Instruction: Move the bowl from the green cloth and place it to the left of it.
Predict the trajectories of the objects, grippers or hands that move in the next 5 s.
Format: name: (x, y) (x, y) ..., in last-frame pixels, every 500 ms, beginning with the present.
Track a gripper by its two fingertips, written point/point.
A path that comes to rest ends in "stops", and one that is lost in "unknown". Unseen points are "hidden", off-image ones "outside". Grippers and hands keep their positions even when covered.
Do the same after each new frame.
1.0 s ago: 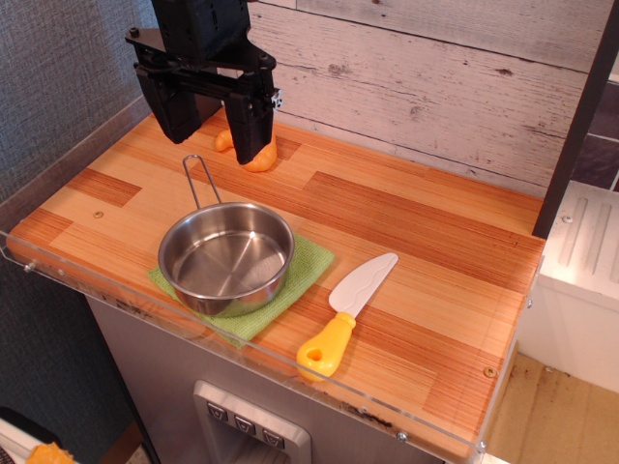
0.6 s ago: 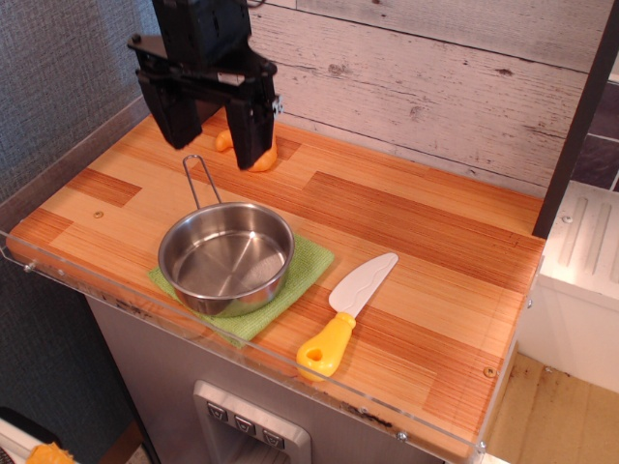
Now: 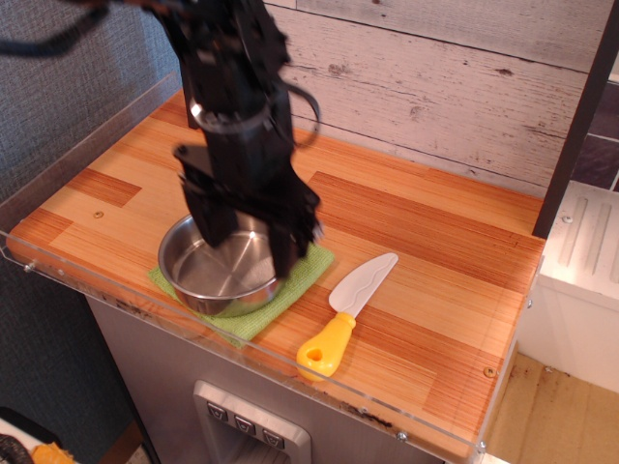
steel bowl with wire handle: (226, 257) (226, 257) (233, 261) (240, 262) (242, 262) (242, 262) (242, 262) (240, 250) (248, 216) (169, 166) (117, 186)
green cloth: (242, 274) (242, 274) (248, 276) (252, 275) (252, 275) (252, 275) (252, 275) (255, 270) (262, 269) stops
black robot gripper: (217, 243)/(284, 275) (241, 285)/(305, 328) (271, 288)/(295, 309) (272, 245)/(288, 252) (265, 230)/(290, 241) (261, 249)/(315, 280) (270, 274)/(312, 304) (279, 274)/(297, 286) (283, 229)/(298, 234) (210, 169)/(223, 176) (155, 187)/(167, 193)

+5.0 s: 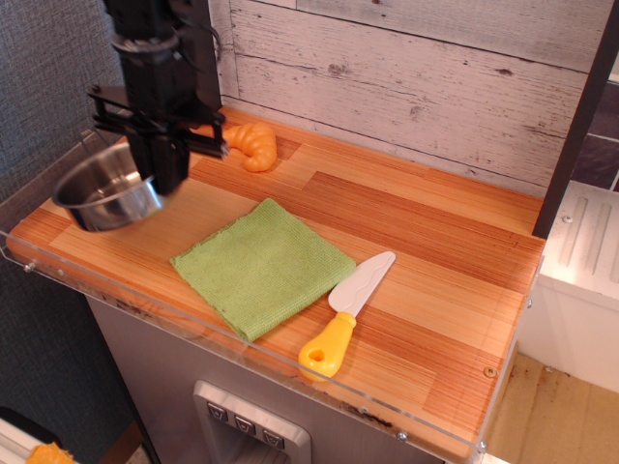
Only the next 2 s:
steel bowl with wire handle: (117, 186) (129, 203) (123, 210) (116, 217) (123, 225)
black robot gripper: (155, 187)/(167, 193) (166, 206)/(179, 213) (161, 212)/(174, 218) (137, 202)/(174, 207) (138, 144)/(210, 152)

